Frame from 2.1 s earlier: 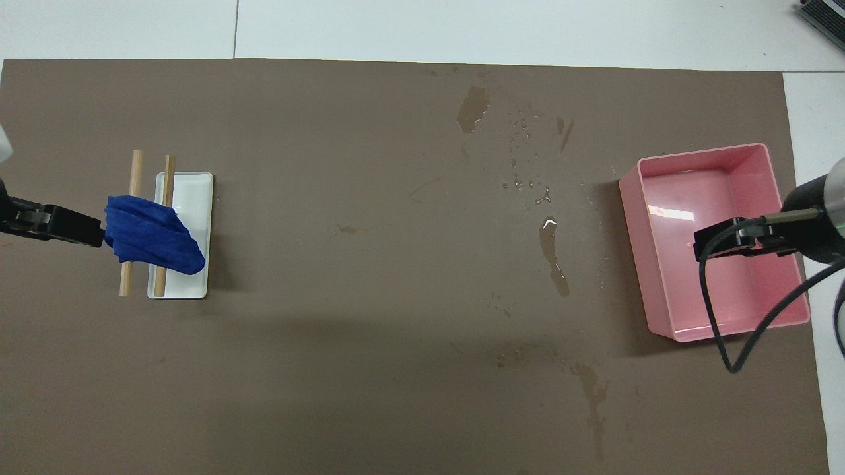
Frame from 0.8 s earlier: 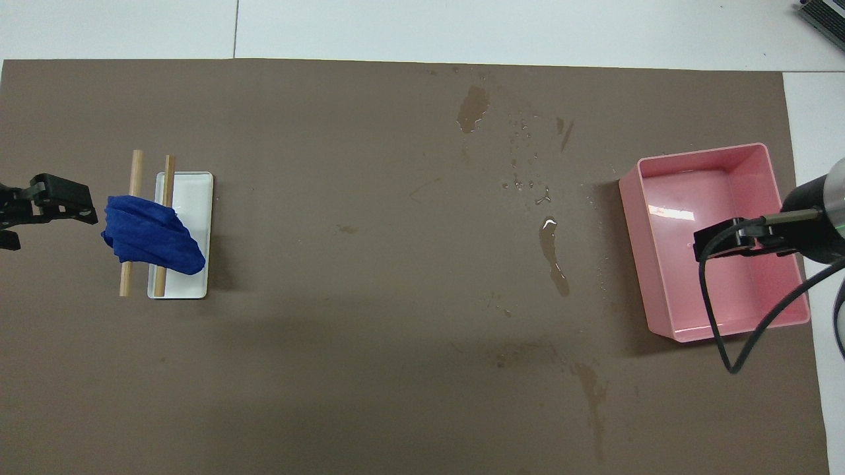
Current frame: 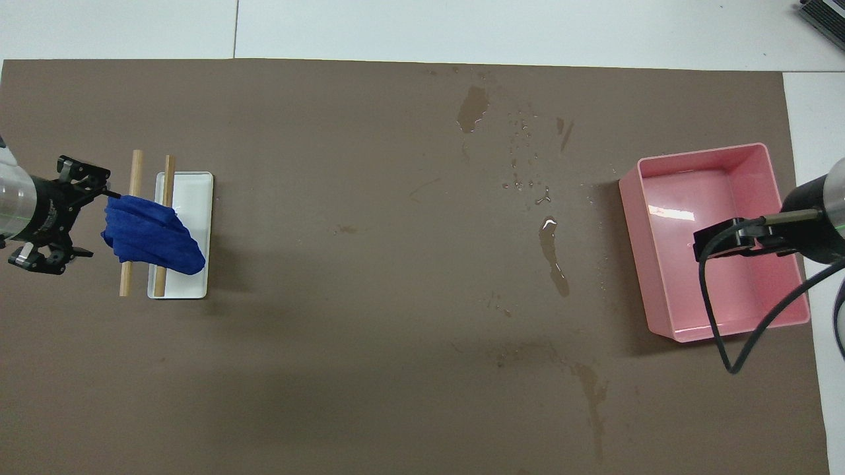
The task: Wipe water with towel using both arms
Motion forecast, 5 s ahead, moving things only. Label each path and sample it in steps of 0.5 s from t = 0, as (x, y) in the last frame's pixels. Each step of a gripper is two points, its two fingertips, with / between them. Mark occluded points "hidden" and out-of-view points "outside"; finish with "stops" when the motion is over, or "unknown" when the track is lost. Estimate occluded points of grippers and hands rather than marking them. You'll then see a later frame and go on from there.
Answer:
blue towel: (153, 234) (153, 234) (155, 236) (158, 238) (160, 240) (159, 227) (219, 231) (262, 233) (337, 222) (374, 198) (410, 205)
robot's left gripper: (115, 195)/(98, 248) (128, 186)/(118, 237) (133, 194)/(123, 239) (134, 210)/(132, 218) (132, 215)/(130, 222) (124, 201)/(122, 209) (175, 194)/(171, 203) (255, 205)/(253, 215) (312, 190)/(313, 201) (344, 168)/(348, 180) (404, 185)/(409, 197)
robot's right gripper: (774, 247)/(698, 252) (774, 247)/(698, 253) (774, 247)/(698, 253) (772, 247)/(697, 253) (767, 252)/(693, 258) (760, 257)/(685, 261) (716, 274)/(644, 263) (649, 290)/(591, 251) (510, 296)/(477, 230) (465, 272)/(458, 197) (412, 262)/(411, 189)

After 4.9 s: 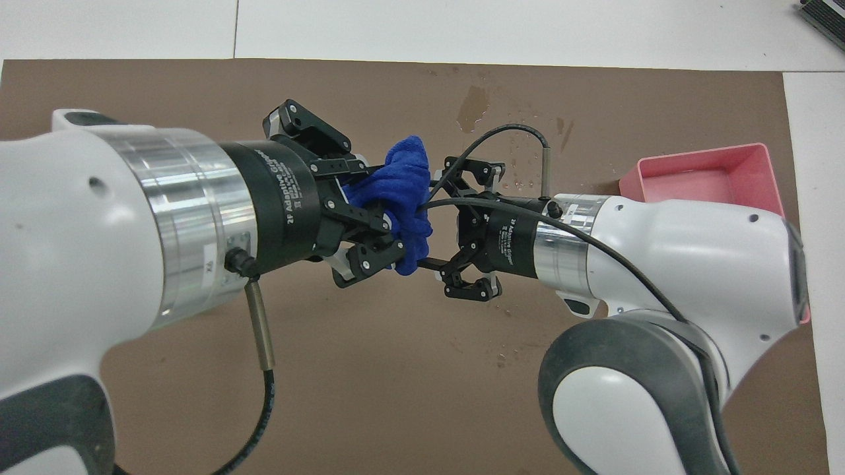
blue towel: (399, 202) (439, 212) (451, 216) (455, 226) (453, 233) (445, 279) (490, 271) (521, 256) (568, 215) (569, 209) (555, 219)
robot's left gripper: (385, 173)/(391, 185) (433, 194)/(439, 207) (443, 200)/(448, 212) (440, 202)/(449, 220) (404, 164)/(441, 257) (335, 152)/(364, 247) (263, 152)/(251, 244) (220, 194)/(156, 242) (152, 232)/(71, 231) (138, 248)/(58, 239) (76, 242)/outside
robot's right gripper: (423, 258)/(422, 186) (409, 261)/(408, 189) (404, 246)/(402, 201) (399, 229)/(399, 225) (399, 232)/(398, 229) (437, 255)/(435, 252) (476, 248)/(473, 247) (535, 221)/(533, 220) (587, 176)/(585, 177) (573, 184)/(571, 186) (558, 217)/(556, 218)

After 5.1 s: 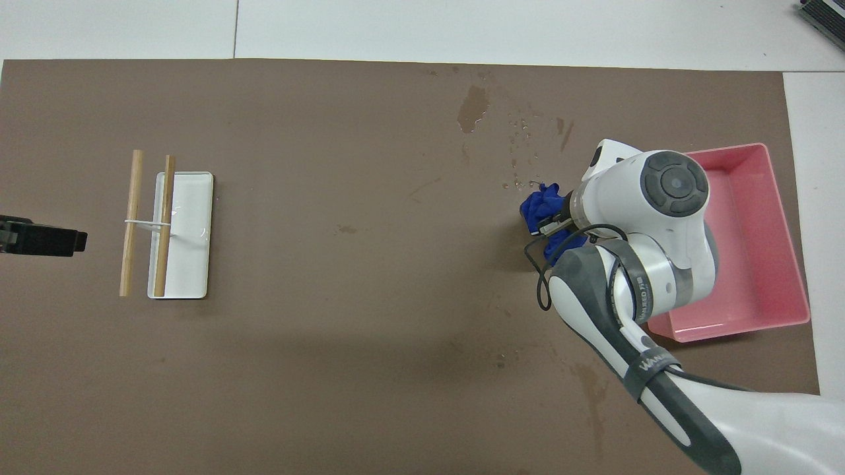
blue towel: (553, 220) (551, 216) (549, 211) (553, 214) (557, 238) (562, 255) (564, 257) (568, 257) (583, 261) (661, 264) (738, 267)
robot's left gripper: (74, 239)/outside (80, 212)/(3, 200) (96, 207)/(22, 195) (94, 233)/(20, 220) stops
robot's right gripper: (556, 218)/(554, 219) (537, 207)/(535, 208) (539, 208)/(537, 209) (552, 230)/(550, 231) (568, 285)/(566, 285) (575, 302)/(573, 302) (553, 270)/(551, 271) (553, 222)/(550, 223) (577, 195)/(574, 196) (628, 198)/(625, 199) (751, 229)/(748, 230)

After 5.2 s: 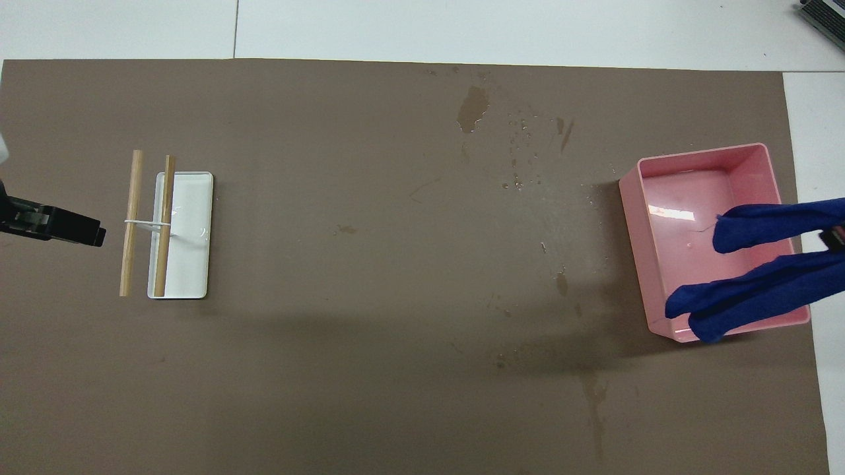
blue towel: (770, 268) (802, 222) (751, 247) (728, 247) (700, 261) stops
robot's right gripper: (833, 238)/(830, 240) outside/(843, 209) (806, 223)/(803, 225) (819, 222)/(798, 234) (830, 203)/(772, 236) (827, 229)/(759, 258) (822, 255)/(746, 271) (800, 252)/(726, 268) (799, 249)/(725, 264) (803, 226)/(728, 240) (800, 215)/(725, 229)

